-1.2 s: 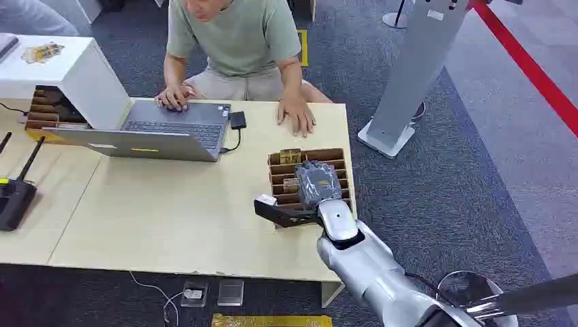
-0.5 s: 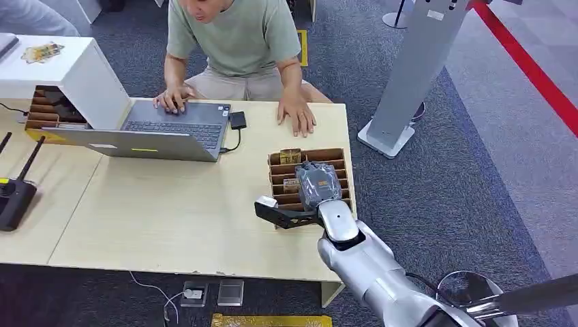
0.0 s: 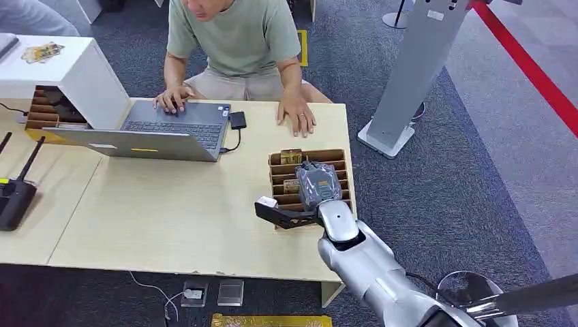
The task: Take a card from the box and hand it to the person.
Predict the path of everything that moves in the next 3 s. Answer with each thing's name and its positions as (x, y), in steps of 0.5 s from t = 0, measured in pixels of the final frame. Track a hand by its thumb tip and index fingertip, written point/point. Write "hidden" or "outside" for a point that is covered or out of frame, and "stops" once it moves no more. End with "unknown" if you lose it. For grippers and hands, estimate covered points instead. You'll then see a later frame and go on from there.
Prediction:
yellow patterned card: (294, 186) (295, 188) (295, 186) (302, 180) (315, 157) (328, 134) (336, 120)
robot hand: (301, 188)/(301, 179) (303, 189)/(303, 180) (303, 188)/(303, 180) (311, 181)/(310, 173) (325, 158)/(326, 150) (340, 135)/(342, 127) (349, 122)/(352, 113)
human hand on the right: (279, 124)/(295, 135) (279, 124)/(295, 135) (279, 124)/(295, 135) (279, 124)/(295, 135) (295, 116)/(311, 131) (312, 108)/(327, 128) (322, 103)/(337, 126)

